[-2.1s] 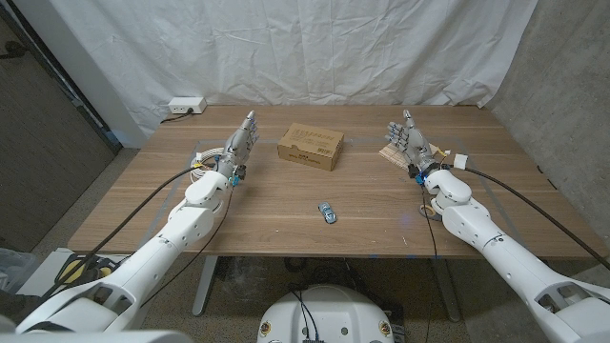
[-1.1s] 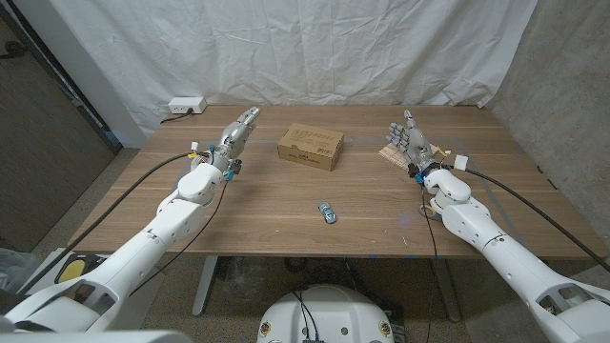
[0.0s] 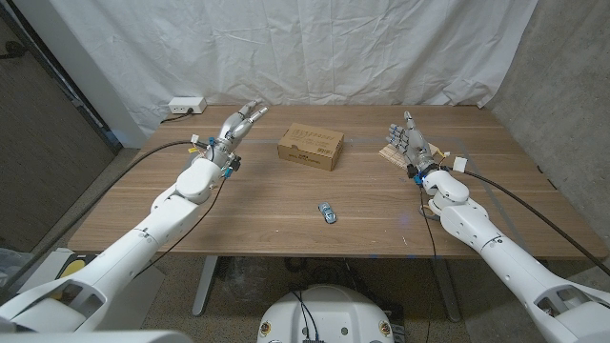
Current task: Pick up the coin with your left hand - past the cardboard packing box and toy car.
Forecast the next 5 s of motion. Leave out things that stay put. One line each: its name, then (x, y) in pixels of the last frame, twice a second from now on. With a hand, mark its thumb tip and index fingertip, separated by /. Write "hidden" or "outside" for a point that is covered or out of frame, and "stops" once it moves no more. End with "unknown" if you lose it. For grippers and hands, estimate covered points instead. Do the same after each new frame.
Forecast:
left robot hand: (267, 108)/(261, 100) (270, 109)/(263, 99) (273, 111)/(265, 98) (276, 116)/(267, 98) (278, 120)/(268, 99) (279, 124)/(270, 102) (280, 124)/(274, 102) (281, 123)/(280, 102) (284, 122)/(284, 102) (285, 122)/(287, 103) (284, 125)/(287, 108)
right robot hand: (407, 112)/(391, 126) (406, 110)/(390, 124) (406, 107)/(389, 121) (406, 108)/(389, 122) (407, 109)/(390, 124) (408, 110)/(391, 125) (408, 110)/(391, 124) (408, 109)/(391, 123) (409, 105)/(391, 119) (413, 100)/(394, 114) (417, 98)/(398, 112)

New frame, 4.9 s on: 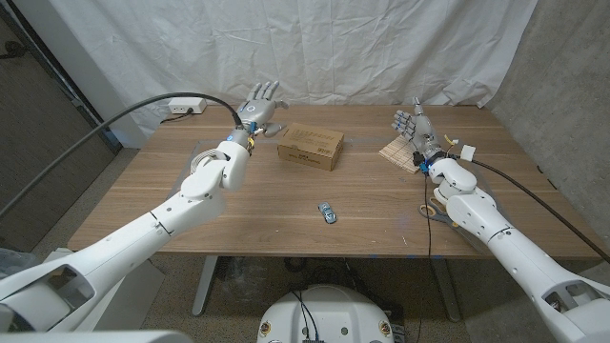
left robot hand: (284, 125)/(288, 107) (283, 127)/(286, 111) (284, 130)/(287, 117) (287, 133)/(289, 121) (289, 136)/(290, 125) (294, 140)/(292, 127) (295, 142)/(294, 130) (294, 144)/(295, 132) (294, 145)/(295, 134) stops
right robot hand: (417, 97)/(397, 111) (418, 99)/(400, 114) (420, 100)/(402, 116) (420, 101)/(403, 117) (420, 102)/(403, 118) (421, 104)/(404, 119) (422, 106)/(405, 120) stops

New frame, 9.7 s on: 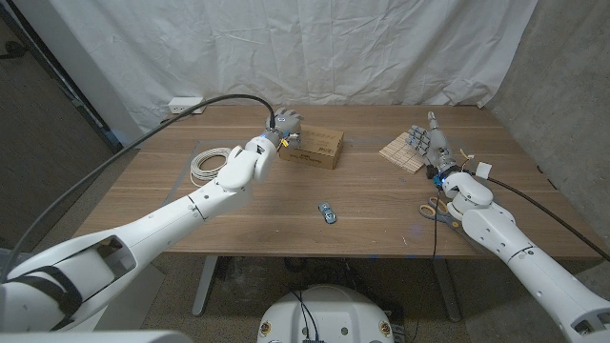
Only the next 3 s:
left robot hand: (298, 145)/(299, 140) (298, 140)/(299, 136) (297, 136)/(299, 132) (297, 131)/(299, 127) (298, 123)/(299, 120) (299, 114)/(300, 110) (299, 110)/(300, 106)

